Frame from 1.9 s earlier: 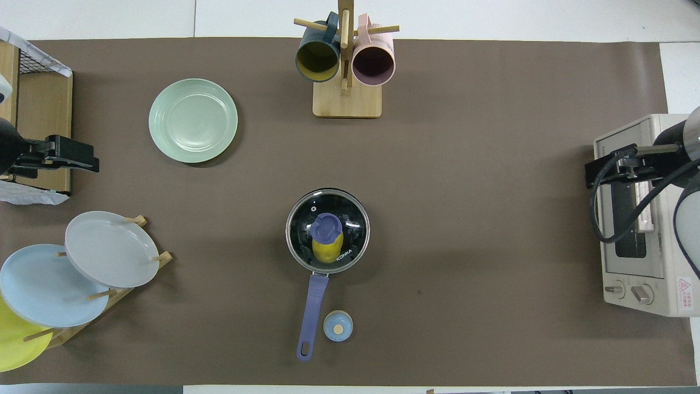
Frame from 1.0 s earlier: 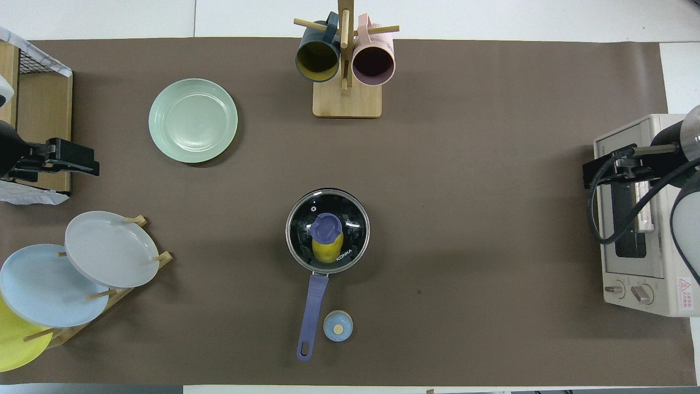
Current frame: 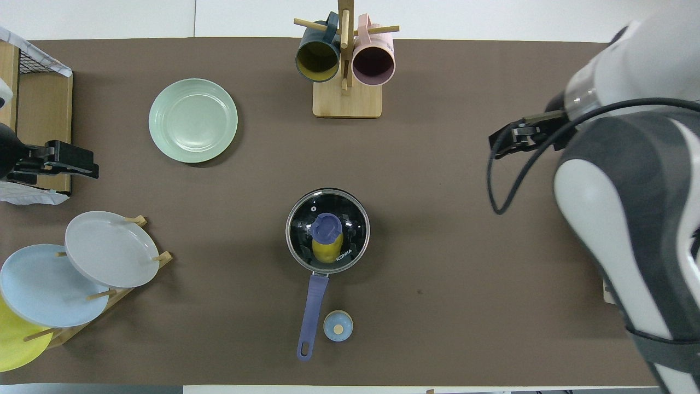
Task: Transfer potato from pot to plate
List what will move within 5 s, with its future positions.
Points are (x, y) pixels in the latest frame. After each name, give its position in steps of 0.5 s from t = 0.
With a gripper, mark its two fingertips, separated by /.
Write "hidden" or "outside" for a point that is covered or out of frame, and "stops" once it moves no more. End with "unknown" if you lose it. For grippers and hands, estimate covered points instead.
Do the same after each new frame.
glass lid with blue knob: (327, 230) (327, 230) (327, 230) (327, 230) (327, 230) (329, 228) (396, 192) (485, 169) (514, 175) (515, 185) (515, 196)
robot's left gripper: (91, 170)/(32, 176) (91, 170)/(32, 176) (91, 170)/(32, 176) (91, 170)/(32, 176) (91, 170)/(32, 176) (91, 170)/(32, 176) (93, 176)/(33, 181) (90, 179)/(30, 185) (165, 214)/(107, 209) (304, 244)/(254, 244) (338, 232)/(295, 233)
robot's right gripper: (448, 164)/(395, 173) (368, 201)/(320, 209) (349, 220)/(304, 230) (348, 223)/(306, 233) (343, 225)/(313, 233) (342, 224)/(314, 231) (390, 184)/(359, 194) (516, 152)/(489, 165) (534, 177)/(509, 189) (543, 185)/(509, 200) (572, 159)/(525, 176)

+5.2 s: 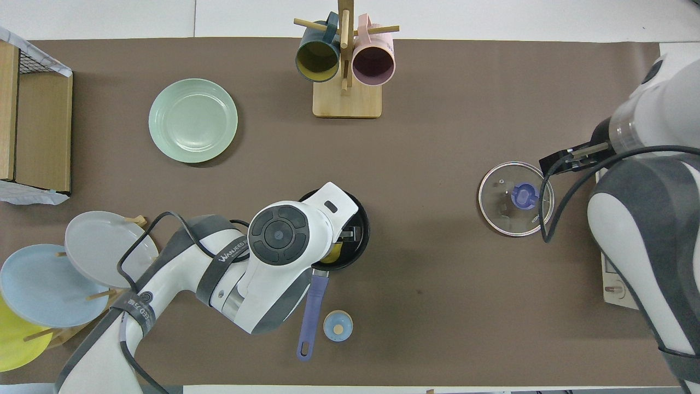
yellow potato: (327, 242) (327, 242) hidden (331, 242) (331, 241) (278, 197) (219, 155) (178, 124) (186, 125) stops
robot's left gripper: (343, 232)/(301, 234) (346, 234)/(306, 235) (351, 237)/(312, 238) (344, 237)/(318, 237) (340, 231)/(314, 233) (288, 182)/(257, 189) (183, 128)/(155, 134) (191, 116)/(165, 119) (196, 118)/(171, 120) (188, 104)/(147, 107) (124, 118)/(68, 122)
robot's right gripper: (594, 154)/(541, 169) (655, 174)/(596, 181) (650, 177)/(592, 182) (653, 177)/(594, 182) (655, 177)/(596, 181) (668, 176)/(609, 178) stops

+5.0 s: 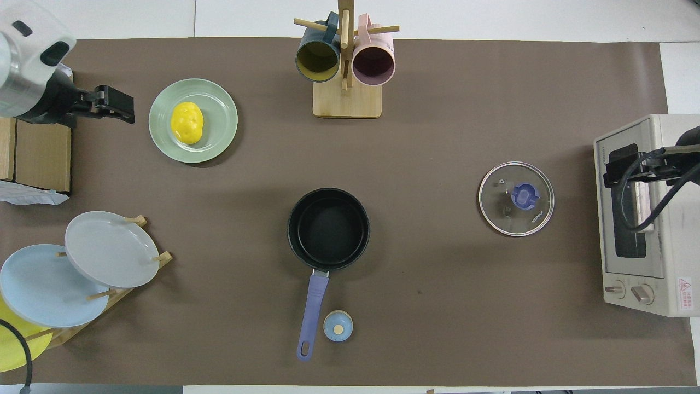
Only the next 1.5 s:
robot's left gripper: (131, 114)/(77, 118) (83, 177)/(19, 183) stops

